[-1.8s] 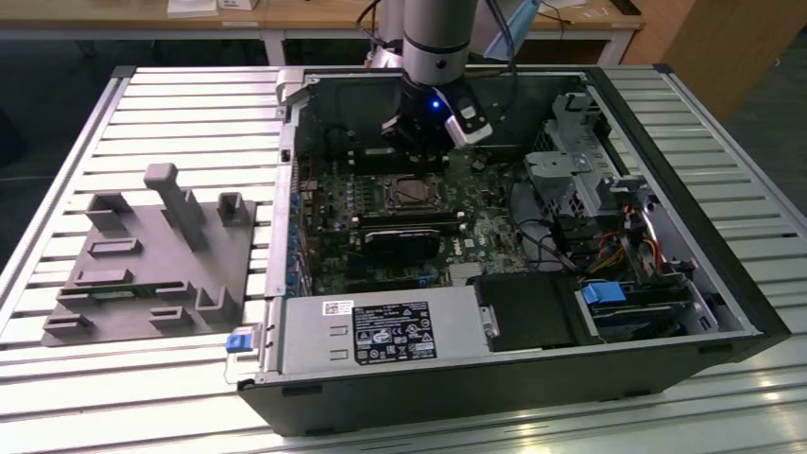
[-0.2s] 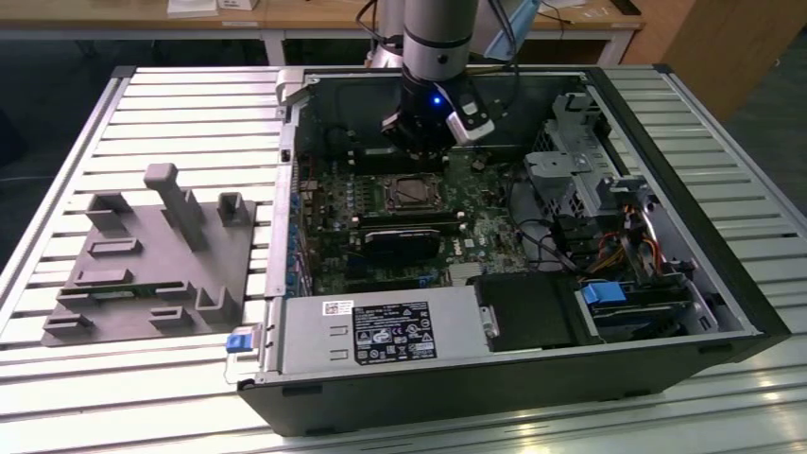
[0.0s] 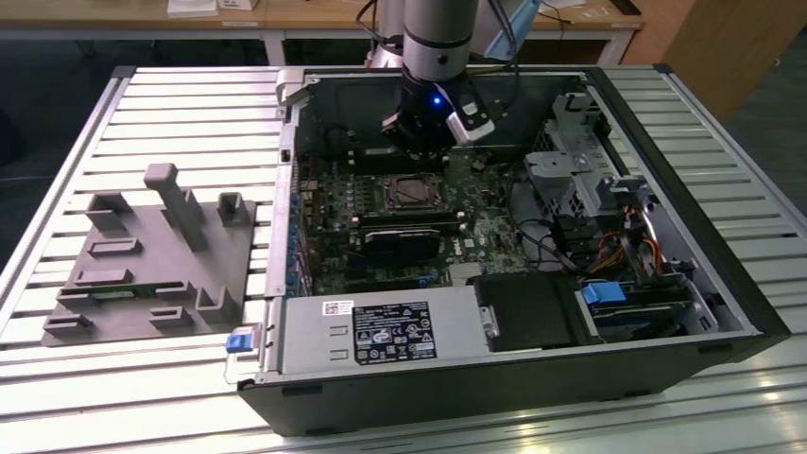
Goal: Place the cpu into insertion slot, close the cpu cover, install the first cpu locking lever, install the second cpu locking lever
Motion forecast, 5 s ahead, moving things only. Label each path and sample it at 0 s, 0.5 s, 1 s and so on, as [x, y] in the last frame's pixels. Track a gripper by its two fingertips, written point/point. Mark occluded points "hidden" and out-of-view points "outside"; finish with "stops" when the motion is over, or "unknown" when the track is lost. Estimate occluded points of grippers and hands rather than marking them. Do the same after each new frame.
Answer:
gripper: [421, 174]/[421, 174] [421, 176]/[421, 176] [422, 178]/[421, 178] [423, 182]/[422, 182] [423, 178]/[423, 178] [423, 176]/[423, 176] [424, 181]/[424, 181] [425, 188]/[425, 188] [425, 190]/[425, 190] [427, 195]/[426, 195] [428, 200]/[427, 200]

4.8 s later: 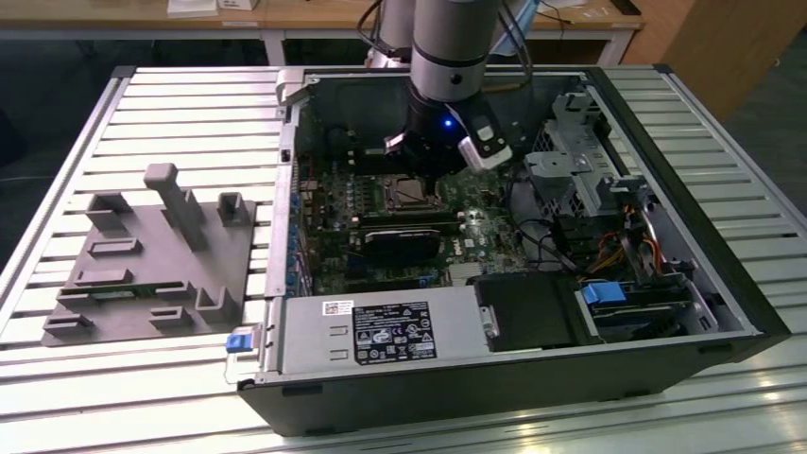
gripper: [427, 198]/[427, 198] [428, 202]/[428, 202] [427, 204]/[427, 204] [421, 205]/[421, 205] [413, 206]/[413, 206] [408, 207]/[408, 207] [407, 208]/[407, 208] [405, 209]/[405, 209] stops

